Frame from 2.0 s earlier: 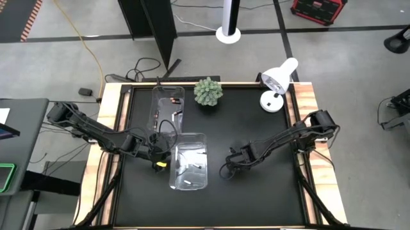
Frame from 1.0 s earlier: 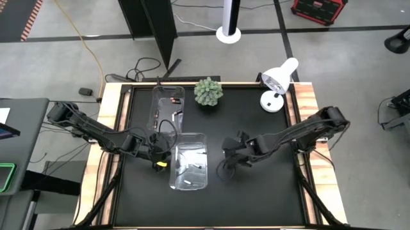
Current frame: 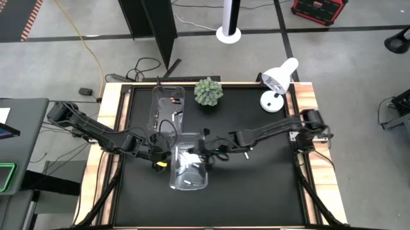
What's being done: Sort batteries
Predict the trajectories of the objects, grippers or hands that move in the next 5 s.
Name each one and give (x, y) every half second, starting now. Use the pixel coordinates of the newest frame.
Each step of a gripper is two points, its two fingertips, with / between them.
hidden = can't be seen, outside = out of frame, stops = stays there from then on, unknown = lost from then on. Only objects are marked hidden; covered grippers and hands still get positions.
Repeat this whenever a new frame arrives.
right gripper: (187, 149)/(187, 152) (182, 148)/(182, 150) (184, 148)/(184, 150) (185, 148)/(185, 151) (184, 147)/(184, 150) (182, 144)/(182, 149) (183, 139)/(183, 146) (189, 130)/(189, 137) (218, 135)/(217, 143) (245, 145)/(243, 151) (248, 152)/(243, 155)

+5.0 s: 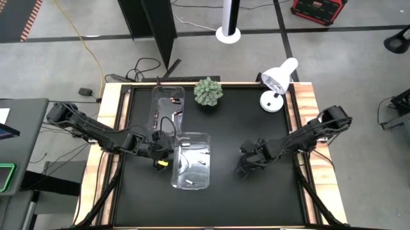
right gripper: (249, 152)/(243, 155) (247, 153)/(244, 155) (232, 155)/(230, 157) (213, 154)/(212, 156) (194, 153)/(193, 156) (184, 154)/(184, 156) (184, 154)/(184, 157) (184, 153)/(184, 158) (198, 148)/(198, 154) (228, 144)/(231, 149) (246, 145)/(251, 148)

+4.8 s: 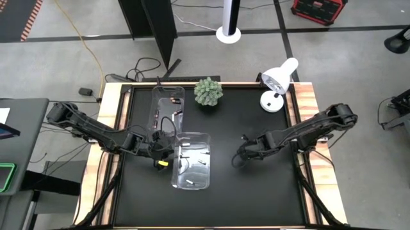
black and silver battery: (184, 157) (184, 157) (184, 157) (184, 157) (184, 157) (184, 157) (184, 157) hidden hidden hidden (186, 180)
black and silver battery: hidden hidden hidden hidden (213, 148) (208, 147) (189, 148) hidden hidden hidden hidden
right gripper: (245, 144)/(250, 149) (247, 145)/(252, 148) (249, 145)/(253, 147) (239, 146)/(241, 148) (220, 146)/(221, 149) (207, 146)/(207, 148) (189, 147)/(189, 149) (184, 148)/(184, 151) stops

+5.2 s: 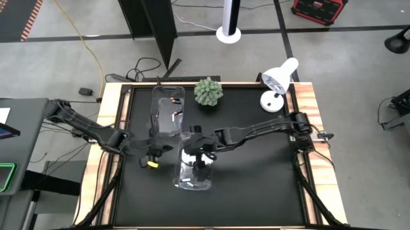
left gripper: (174, 149)/(174, 147) (172, 149)/(172, 147) (171, 149)/(171, 147) (167, 146)/(167, 144) (162, 143)/(162, 141) stops
right gripper: (185, 146)/(185, 151) (208, 142)/(208, 146) (230, 139)/(230, 141) (243, 136)/(243, 138) (253, 135)/(253, 136) (255, 135)/(255, 137) stops

